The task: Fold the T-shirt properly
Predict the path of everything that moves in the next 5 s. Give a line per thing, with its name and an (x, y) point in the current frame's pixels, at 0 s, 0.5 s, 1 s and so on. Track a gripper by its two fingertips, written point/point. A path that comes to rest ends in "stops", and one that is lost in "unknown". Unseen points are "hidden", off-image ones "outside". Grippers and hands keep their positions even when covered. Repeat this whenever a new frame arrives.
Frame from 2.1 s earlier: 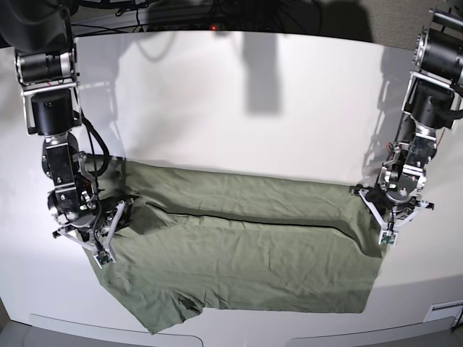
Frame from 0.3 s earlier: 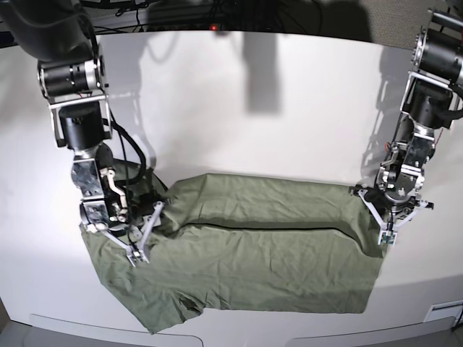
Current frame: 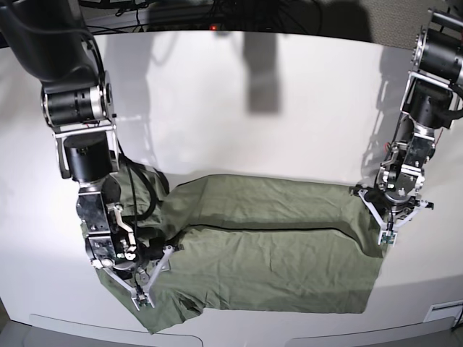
green T-shirt: (229, 244) (228, 244) (227, 244) (227, 244) (228, 244) (230, 243) (233, 240) (235, 227) (237, 212) (237, 205) (237, 197)
robot's left gripper: (382, 212)/(373, 210) (382, 211)/(373, 209) (381, 207)/(372, 204) (381, 209)/(372, 206) (377, 221)/(367, 218) (350, 218)/(340, 215) (356, 201)/(347, 198) (364, 177)/(354, 174) (359, 127)/(349, 124) (372, 139)/(362, 135) (369, 173)/(360, 171)
robot's right gripper: (167, 263)/(151, 267) (167, 239)/(151, 244) (183, 261)/(167, 266) (165, 264)/(147, 270) (118, 220)/(102, 222) (129, 200)/(113, 202) (133, 186)/(119, 188) (120, 153)/(106, 158) (128, 123)/(113, 130) (133, 112)/(118, 120) (135, 116)/(120, 123)

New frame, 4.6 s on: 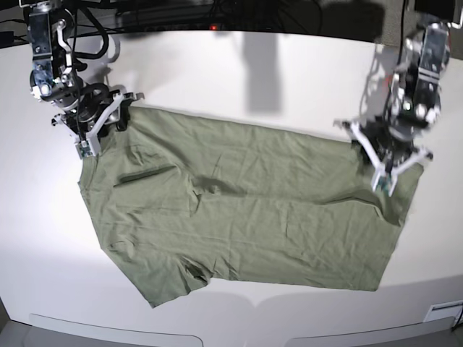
green T-shirt: (237, 204) (237, 196) (237, 189) (233, 177) (220, 155) (219, 147) (217, 144) (215, 140) (214, 137) (216, 128) (217, 127)
robot's left gripper: (373, 159)/(363, 155) (370, 174)/(361, 171) (362, 134)/(352, 132) (342, 92)/(333, 88) (336, 61)/(326, 57) (330, 55)/(320, 51) (327, 54)/(317, 50) (325, 46)/(315, 42) (327, 47)/(317, 43) (332, 44)/(322, 39) (340, 67)/(329, 62)
robot's right gripper: (133, 114)/(118, 122) (136, 117)/(121, 124) (136, 107)/(121, 115) (114, 82)/(99, 90) (80, 76)/(65, 84) (80, 69)/(66, 78) (81, 55)/(66, 64) (81, 54)/(66, 63) (72, 53)/(57, 62) (78, 65)/(63, 75) (79, 74)/(64, 84)

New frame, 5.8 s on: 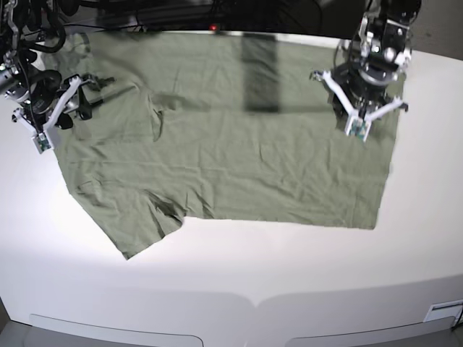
robot's left gripper: (349, 117)/(339, 113) (356, 160)/(345, 155) (359, 190)/(347, 185) (373, 189)/(341, 176) (372, 190)/(341, 176) (372, 190)/(341, 176) (371, 221)/(340, 206) (374, 250)/(350, 241) (369, 220)/(347, 216) (354, 217)/(333, 218) (357, 228)/(336, 229)
robot's right gripper: (88, 115)/(72, 124) (87, 131)/(71, 140) (107, 157)/(90, 163) (115, 147)/(94, 154) (116, 147)/(93, 154) (118, 147)/(95, 154) (115, 165)/(92, 172) (107, 187)/(84, 194) (115, 188)/(93, 196) stops

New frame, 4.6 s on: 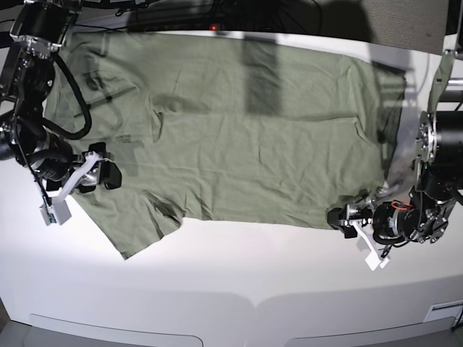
green T-shirt: (218, 132) (218, 132) (218, 132) (218, 132) (218, 132) (218, 132) (218, 132) (218, 132) (218, 132) (217, 137) (217, 148)
robot's left gripper: (352, 218)/(331, 218) (357, 228)/(336, 228) (356, 215)/(336, 214) (347, 215)/(346, 215) (346, 217)/(345, 217) stops
robot's right gripper: (117, 188)/(95, 195) (116, 189)/(94, 196) (116, 188)/(94, 195) (105, 195)/(82, 202) (104, 227)/(84, 229) (105, 230)/(79, 235) (104, 199)/(80, 204) (101, 188)/(83, 190) (86, 182)/(69, 183) (94, 184)/(83, 184) (89, 187)/(88, 187)

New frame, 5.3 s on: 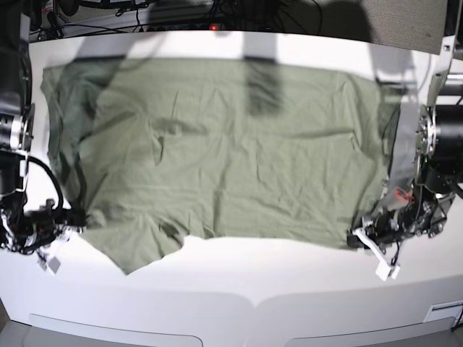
green T-shirt: (216, 155) (216, 154) (216, 153) (216, 152) (217, 152) (218, 151) (218, 151) (218, 151) (215, 143) (214, 137) (213, 133)
robot's left gripper: (350, 240)/(349, 240) (359, 245)/(358, 245) (365, 222)/(364, 222) (368, 219)/(367, 219) (371, 201)/(371, 201) (373, 210)/(373, 210) (370, 212)/(369, 212) (374, 205)/(373, 205) (378, 174)/(376, 174) (381, 157)/(380, 156) (381, 145)/(380, 144)
robot's right gripper: (84, 222)/(84, 222) (76, 243)/(75, 243) (76, 225)/(76, 225) (68, 207)/(67, 207) (68, 222)/(67, 222) (105, 218)/(104, 218) (113, 216)/(112, 217) (105, 200)/(103, 201) (87, 198)/(86, 198) (67, 178)/(66, 179) (59, 175)/(58, 176)

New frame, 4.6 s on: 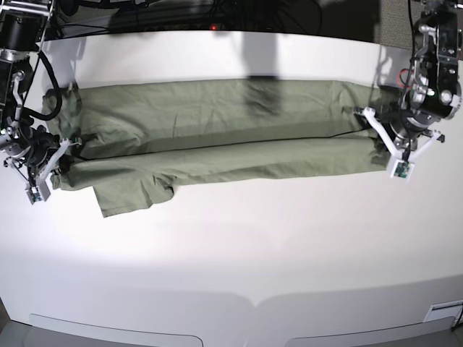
green T-shirt: (213, 136) (213, 132) (214, 130) (214, 129) (214, 129) (214, 129) stops
robot's left gripper: (380, 147)/(379, 147) (380, 144)/(379, 143) (380, 133)/(379, 133) (394, 138)/(378, 133) (397, 140)/(376, 133) (397, 142)/(377, 136) stops
robot's right gripper: (68, 175)/(66, 176) (59, 175)/(58, 175) (63, 152)/(63, 152) (81, 150)/(62, 154) (82, 193)/(64, 195) (66, 152)/(49, 156) (61, 192)/(44, 192) (109, 217)/(94, 218) (124, 201)/(116, 201) (133, 195)/(132, 195) (135, 186)/(134, 186)

